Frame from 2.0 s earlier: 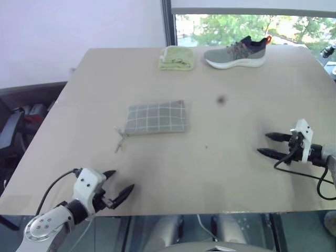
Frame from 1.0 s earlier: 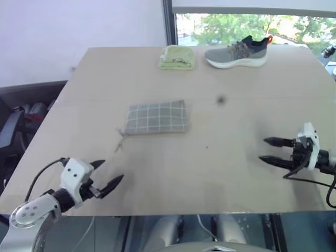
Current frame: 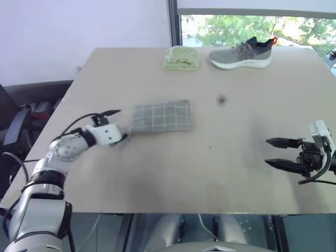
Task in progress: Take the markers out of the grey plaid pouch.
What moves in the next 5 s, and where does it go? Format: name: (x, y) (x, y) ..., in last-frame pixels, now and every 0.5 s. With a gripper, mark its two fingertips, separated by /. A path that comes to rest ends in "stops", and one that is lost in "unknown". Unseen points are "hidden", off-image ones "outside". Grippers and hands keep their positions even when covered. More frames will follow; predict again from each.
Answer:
grey plaid pouch: (161, 117) (165, 115) (164, 110) (185, 111) (193, 115) (197, 116) (199, 116) (196, 114) (193, 109) (198, 110) (202, 110)
left gripper: (121, 110)/(128, 134) (153, 120)/(157, 142) (155, 124)/(154, 129) (174, 123)/(173, 128) (183, 128)/(182, 133) (185, 130)/(184, 135) (187, 132)/(185, 137) (186, 130)/(184, 135) (181, 119)/(181, 122) (183, 120)/(183, 124) (186, 119)/(186, 123)
right gripper: (266, 141)/(264, 160) (265, 137)/(263, 156) (260, 131)/(258, 150) (204, 140)/(200, 162) (199, 133)/(192, 153) (198, 131)/(192, 146) (193, 136)/(192, 142) (200, 135)/(199, 139) (228, 127)/(227, 128) (203, 121)/(196, 133) (192, 125)/(190, 129)

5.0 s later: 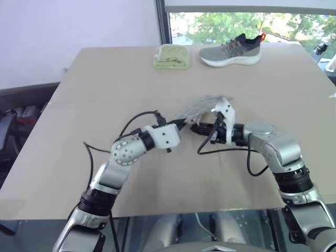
grey plaid pouch: (202, 110) (202, 110) (211, 112) (212, 110) (212, 109) (213, 109) (213, 109) (213, 109) (223, 107) (245, 104) (267, 100)
left gripper: (186, 119)/(186, 123) (188, 120)/(188, 124) (194, 121)/(193, 125) (195, 120)/(195, 123) (196, 119)/(196, 123) (195, 119)/(196, 123) (195, 120)/(196, 123) (195, 120)/(196, 123) (187, 123)/(188, 126) (179, 128)/(179, 130) (171, 133)/(171, 135)
right gripper: (192, 125)/(190, 129) (199, 121)/(197, 124) (222, 113)/(221, 115) (236, 101)/(235, 103) (237, 100)/(236, 102) (238, 100)/(237, 102) (239, 101)/(238, 103) (240, 101)/(239, 103) (246, 99)/(245, 101) (263, 92)/(262, 95) (280, 86)/(278, 89)

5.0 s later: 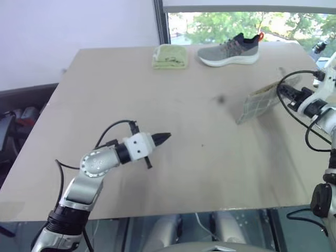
grey plaid pouch: (267, 100) (235, 113) (222, 118) (221, 120) (224, 122) (228, 117) (233, 112) (234, 124) (248, 139) (229, 124) (222, 125)
left gripper: (171, 133)/(171, 135) (177, 118)/(187, 127) (189, 112)/(200, 121) (196, 119)/(202, 124) (193, 120)/(198, 122) (187, 118)/(192, 122) (180, 117)/(185, 122) (173, 111)/(183, 124) (171, 105)/(184, 120) (177, 107)/(189, 121) (183, 121)/(194, 129)
right gripper: (280, 86)/(278, 89) (244, 101)/(242, 103) (230, 105)/(227, 107) (227, 106)/(225, 109) (224, 112)/(222, 114) (225, 108)/(223, 110) (227, 105)/(225, 106) (232, 112)/(230, 114) (271, 127)/(270, 130) (245, 98)/(246, 101) (236, 96)/(237, 100)

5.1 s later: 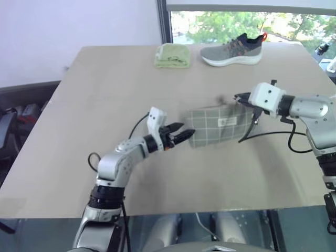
grey plaid pouch: (220, 125) (219, 127) (213, 117) (204, 110) (199, 116) (198, 116) (197, 115) (199, 115) (200, 113) (206, 108) (207, 108)
left gripper: (184, 124)/(195, 130) (194, 121)/(200, 122) (186, 109)/(189, 110) (179, 105)/(182, 109) (180, 116)/(182, 122) (181, 118)/(184, 124) (184, 115)/(186, 122) (189, 119)/(189, 126) (189, 119)/(190, 125) (185, 113)/(189, 117) (186, 113)/(191, 116)
right gripper: (235, 96)/(235, 99) (233, 99)/(233, 102) (245, 93)/(243, 99) (243, 87)/(235, 100) (212, 107)/(211, 110) (207, 112)/(207, 114) (199, 116)/(199, 119) (202, 119)/(201, 123) (209, 114)/(206, 125) (225, 111)/(219, 120) (211, 101)/(211, 104)

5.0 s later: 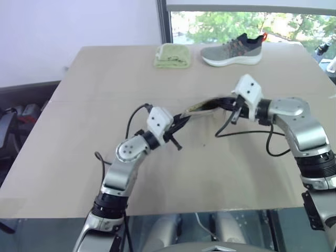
grey plaid pouch: (207, 108) (209, 112) (211, 115) (211, 115) (212, 116) (218, 114) (225, 126) (223, 131) (223, 131) (214, 134) (215, 136)
left gripper: (186, 113)/(191, 116) (194, 117)/(198, 121) (198, 119)/(202, 125) (196, 118)/(200, 124) (195, 117)/(199, 123) (199, 113)/(205, 118) (205, 127)/(212, 131) (202, 131)/(208, 135) (198, 127)/(204, 131) (195, 133)/(200, 137) (198, 140)/(203, 144)
right gripper: (211, 101)/(211, 104) (206, 111)/(204, 117) (212, 113)/(210, 121) (213, 115)/(212, 120) (214, 116)/(214, 119) (212, 109)/(211, 115) (214, 119)/(215, 130) (215, 126)/(216, 134) (219, 125)/(219, 131) (212, 132)/(210, 136) (215, 135)/(214, 141)

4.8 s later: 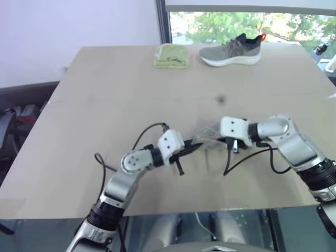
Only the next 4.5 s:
grey plaid pouch: (215, 136) (215, 137) (216, 133) (218, 117) (218, 111) (211, 119) (208, 104) (196, 103) (191, 118) (189, 123)
green marker: hidden hidden hidden hidden hidden (211, 125) (218, 125) (241, 132) (263, 133) (269, 133)
left gripper: (197, 139)/(203, 143) (198, 141)/(203, 145) (197, 138)/(202, 143) (195, 127)/(201, 132) (193, 122)/(199, 127) (192, 117)/(198, 120) (188, 118)/(194, 121) (179, 118)/(184, 120) (172, 132)/(176, 134) (167, 136)/(172, 138)
right gripper: (215, 134)/(215, 140) (214, 138)/(214, 142) (217, 137)/(216, 141) (223, 132)/(221, 135) (222, 130)/(221, 133) (210, 124)/(209, 127) (213, 127)/(211, 130) (237, 133)/(234, 137) (266, 121)/(259, 133) (230, 107)/(225, 120)

